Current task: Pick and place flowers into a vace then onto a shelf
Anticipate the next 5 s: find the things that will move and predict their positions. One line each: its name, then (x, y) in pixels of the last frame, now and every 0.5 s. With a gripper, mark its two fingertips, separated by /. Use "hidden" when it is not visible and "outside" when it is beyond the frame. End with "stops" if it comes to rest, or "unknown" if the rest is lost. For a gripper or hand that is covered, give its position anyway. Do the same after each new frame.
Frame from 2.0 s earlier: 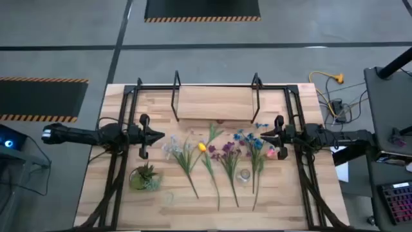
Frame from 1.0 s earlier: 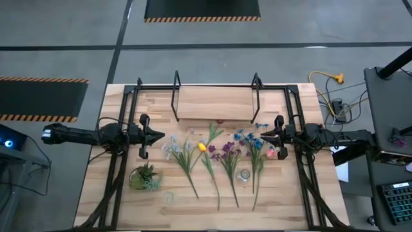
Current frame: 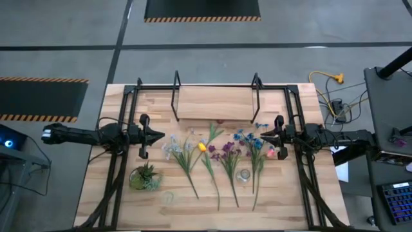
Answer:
robot's right gripper: (260, 137)/(260, 135) (260, 137)/(260, 135) (260, 137)/(260, 135) (260, 137)/(260, 135) (260, 137)/(260, 135) (260, 137)/(260, 135) (261, 136)/(260, 135) (261, 137)/(261, 134) (261, 134)/(261, 125) (269, 128)/(268, 119) (270, 121)/(271, 116)

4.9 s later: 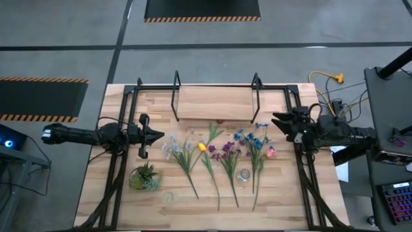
robot's right gripper: (271, 120)/(272, 115) (263, 124)/(266, 119) (265, 124)/(271, 120) (259, 134)/(266, 131) (261, 140)/(268, 137) (260, 150)/(268, 146) (263, 164)/(272, 160) (265, 167)/(273, 163) (256, 170)/(264, 166) (259, 168)/(267, 165) (259, 169)/(267, 165)

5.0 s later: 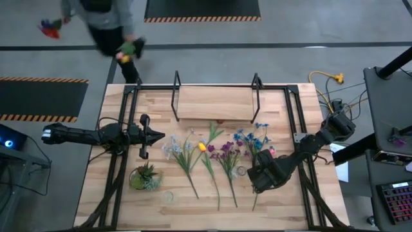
robot's right gripper: (259, 169)/(267, 165) (258, 167)/(266, 164) (250, 165)/(257, 160) (238, 174)/(243, 163) (236, 176)/(241, 161) (236, 176)/(241, 162) (236, 176)/(241, 163) (238, 174)/(241, 165) (241, 178)/(243, 170) stops

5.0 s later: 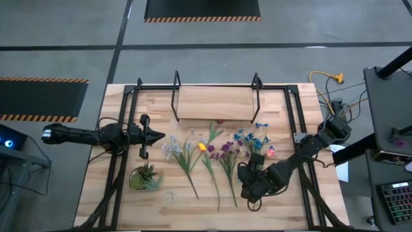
pink tulip: (262, 171) (262, 171) (262, 171) (262, 171) (262, 171) (262, 171) (262, 171) (264, 171) (265, 170) (266, 166) (262, 155)
robot's right gripper: (241, 179)/(244, 169) (238, 177)/(243, 164) (257, 168)/(265, 162) (261, 173)/(269, 169) (260, 173)/(269, 171) (259, 174)/(267, 172) (258, 176)/(266, 173) (262, 177)/(266, 176) (267, 176)/(267, 176) (270, 171)/(270, 171) (261, 160)/(261, 160)

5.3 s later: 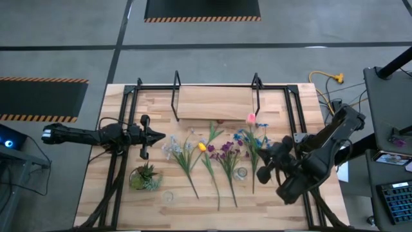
pink tulip: (258, 146) (249, 146) (239, 147) (233, 149) (232, 153) (231, 157) (231, 161) (231, 163) stops
robot's right gripper: (256, 149)/(256, 149) (254, 144)/(254, 144) (234, 156)/(234, 156) (241, 152)/(241, 152) (241, 153)/(241, 153) (232, 160)/(232, 160) (232, 167)/(232, 167) (233, 168)/(233, 165) (239, 170)/(238, 161) (246, 162)/(246, 156) (248, 156)/(250, 151)

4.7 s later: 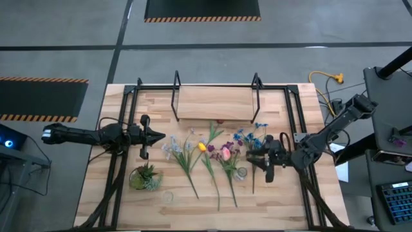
dark blue flower bunch: (254, 148) (254, 148) (254, 148) (254, 148) (254, 148) (254, 148) (254, 148) (252, 148) (250, 148) (250, 147) (250, 137)
robot's right gripper: (246, 158)/(247, 152) (253, 156)/(256, 152) (255, 165)/(263, 159) (254, 164)/(263, 159) (254, 163)/(263, 159) (254, 166)/(262, 162) (252, 169)/(259, 164) (253, 168)/(258, 165) (257, 169)/(258, 169) (262, 163)/(262, 163) (260, 153)/(260, 153)

